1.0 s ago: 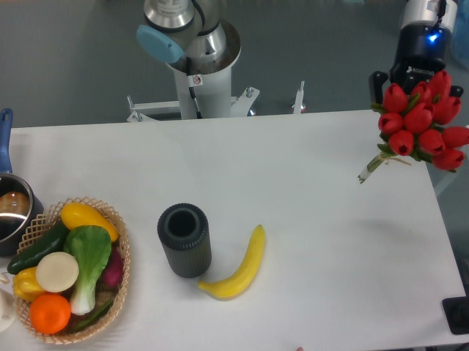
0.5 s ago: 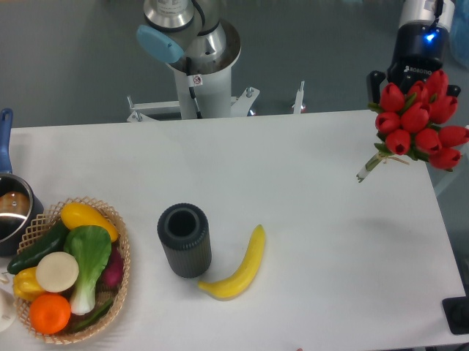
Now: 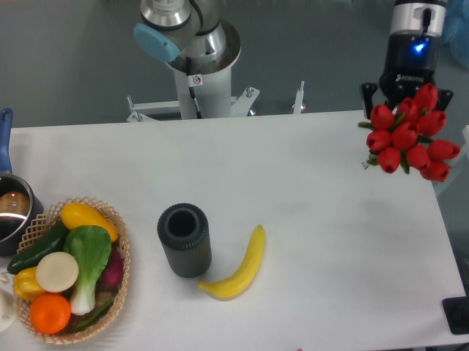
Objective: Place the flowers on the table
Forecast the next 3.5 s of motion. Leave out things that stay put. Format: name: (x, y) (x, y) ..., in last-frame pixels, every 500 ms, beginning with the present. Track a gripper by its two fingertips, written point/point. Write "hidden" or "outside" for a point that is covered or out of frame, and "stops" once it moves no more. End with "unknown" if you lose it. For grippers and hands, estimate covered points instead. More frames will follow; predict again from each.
red tulip bouquet: (408, 135) (372, 183) (357, 220) (343, 257) (332, 271) (317, 282) (311, 283) (311, 283)
gripper: (407, 152)/(378, 149) (385, 180)/(357, 177) (360, 225)/(335, 219) (359, 245)/(335, 238) (348, 260)/(325, 253) (340, 267)/(317, 258) (340, 269)/(310, 258) (389, 239)/(342, 227)

